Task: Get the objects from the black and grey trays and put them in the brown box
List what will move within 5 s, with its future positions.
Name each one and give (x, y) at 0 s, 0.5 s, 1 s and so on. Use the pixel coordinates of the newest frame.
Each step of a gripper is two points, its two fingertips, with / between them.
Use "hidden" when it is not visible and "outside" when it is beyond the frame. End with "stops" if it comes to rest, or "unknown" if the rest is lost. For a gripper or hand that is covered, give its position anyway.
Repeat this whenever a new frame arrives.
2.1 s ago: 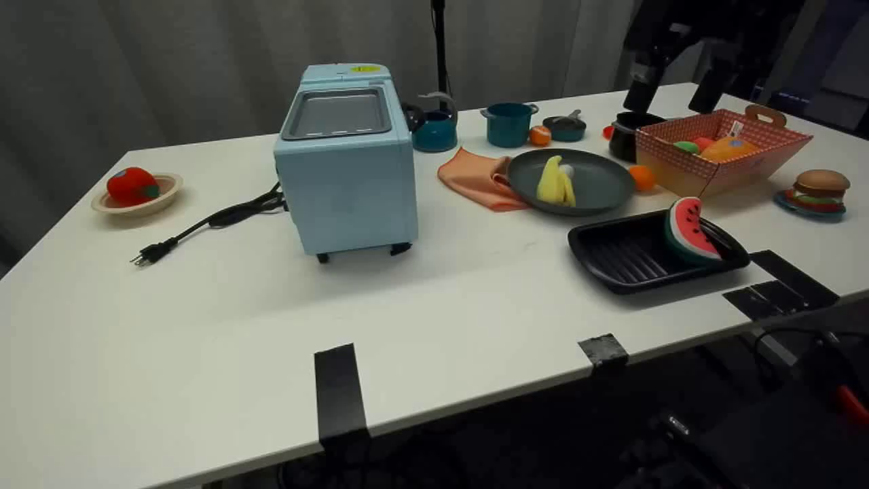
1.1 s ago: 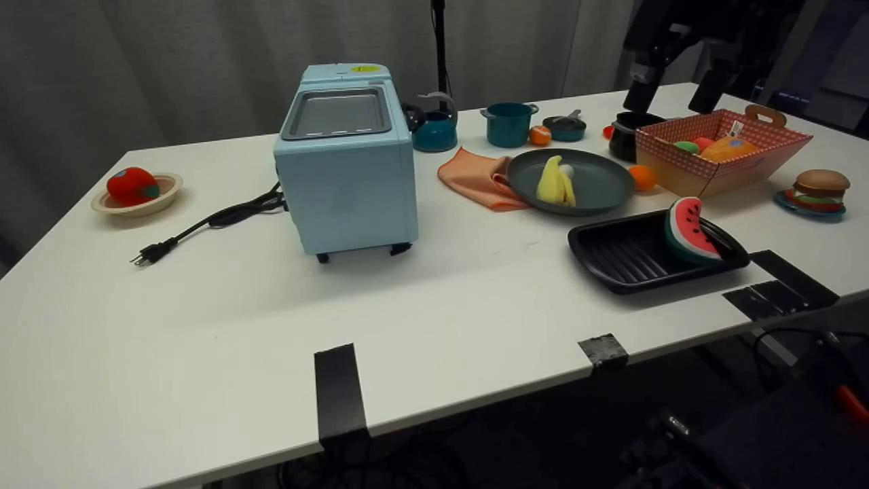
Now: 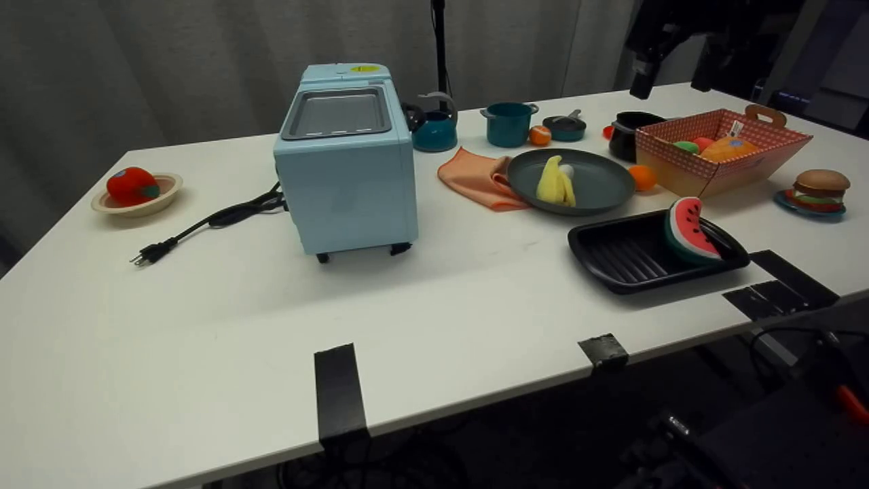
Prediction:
plush watermelon slice: (691, 232) (691, 232) (691, 232) (691, 232) (691, 232) (692, 232) (698, 236) (684, 220) (656, 156) (670, 112) (700, 80)
black robot gripper: (638, 96)/(701, 90) (657, 136)/(714, 124) (668, 168)/(721, 153) (665, 184)/(717, 168) (662, 200)/(714, 183) (661, 225)/(707, 205) (672, 240)/(695, 224) (664, 224)/(676, 215) (641, 153)/(651, 146) (656, 108)/(666, 103) (686, 76)/(697, 72)

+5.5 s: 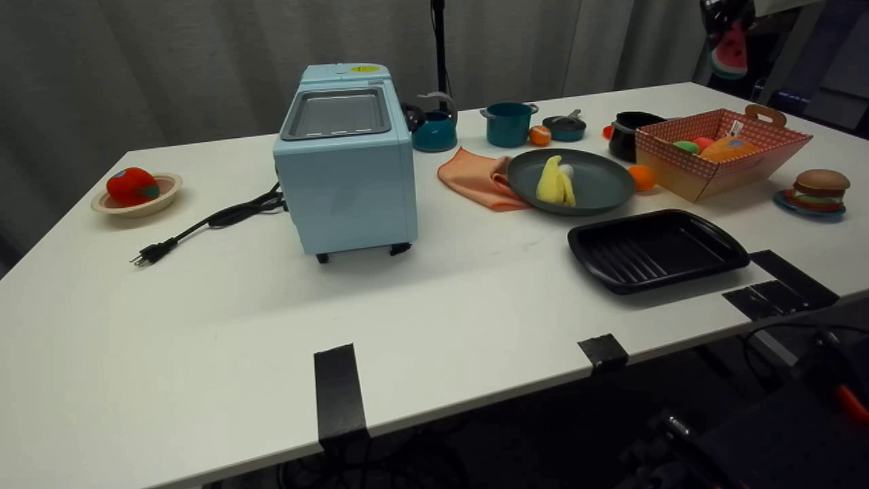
plush watermelon slice: (728, 50) (673, 139) stops
yellow plush banana: (555, 182) (555, 182) (555, 182) (555, 182) (555, 182) (555, 182) (555, 182) (556, 180) (557, 176) (558, 172) (586, 122)
black robot gripper: (714, 46)/(725, 43) (686, 68)/(738, 66) (646, 75)/(701, 72) (611, 100)/(663, 99) (576, 126)/(625, 126) (543, 150)/(589, 151) (537, 159)/(583, 161) (536, 162)/(576, 163) (541, 158)/(567, 159) (547, 154)/(558, 154) (576, 101)/(582, 101)

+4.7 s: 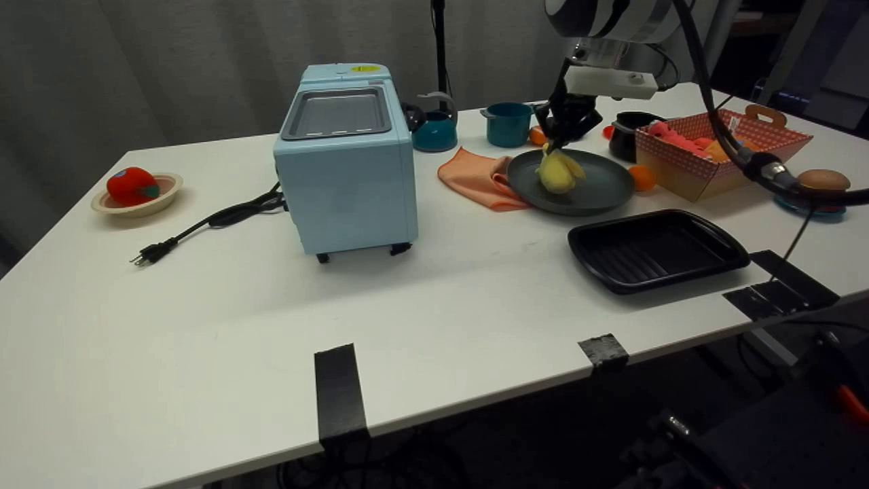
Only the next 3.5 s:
yellow plush banana: (558, 171) (600, 97) (636, 84) (670, 101) (703, 119) stops
black robot gripper: (549, 152)/(555, 152) (589, 76)/(596, 76) (630, 49)/(648, 49) (672, 46)/(707, 46) (713, 44)/(765, 44) (701, 46)/(761, 47) stops

